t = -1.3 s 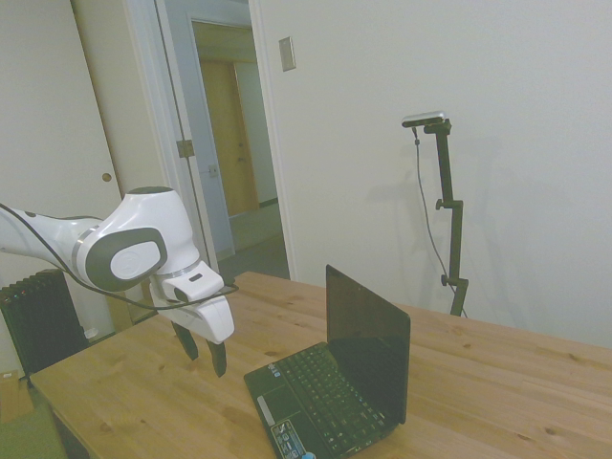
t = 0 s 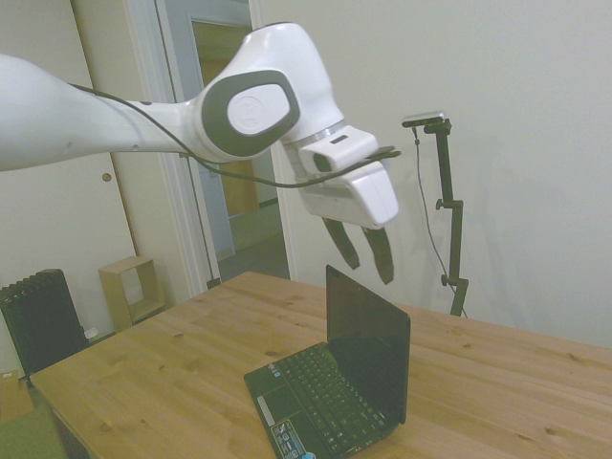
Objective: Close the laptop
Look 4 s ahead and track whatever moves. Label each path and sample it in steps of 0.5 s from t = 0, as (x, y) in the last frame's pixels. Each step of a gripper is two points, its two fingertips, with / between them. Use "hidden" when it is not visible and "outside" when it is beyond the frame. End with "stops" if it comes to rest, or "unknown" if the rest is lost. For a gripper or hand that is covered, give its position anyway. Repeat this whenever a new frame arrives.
black laptop: (337, 374) (337, 374) (337, 374) (337, 374) (337, 374) (337, 374) (334, 379) (326, 391) (318, 403)
robot gripper: (356, 268)/(387, 283) (366, 276)/(397, 293) (377, 284)/(407, 302) (385, 291)/(413, 309) (386, 296)/(402, 308) (385, 300)/(393, 306) (362, 316)/(367, 319) (315, 352)/(320, 356) (268, 388)/(273, 393)

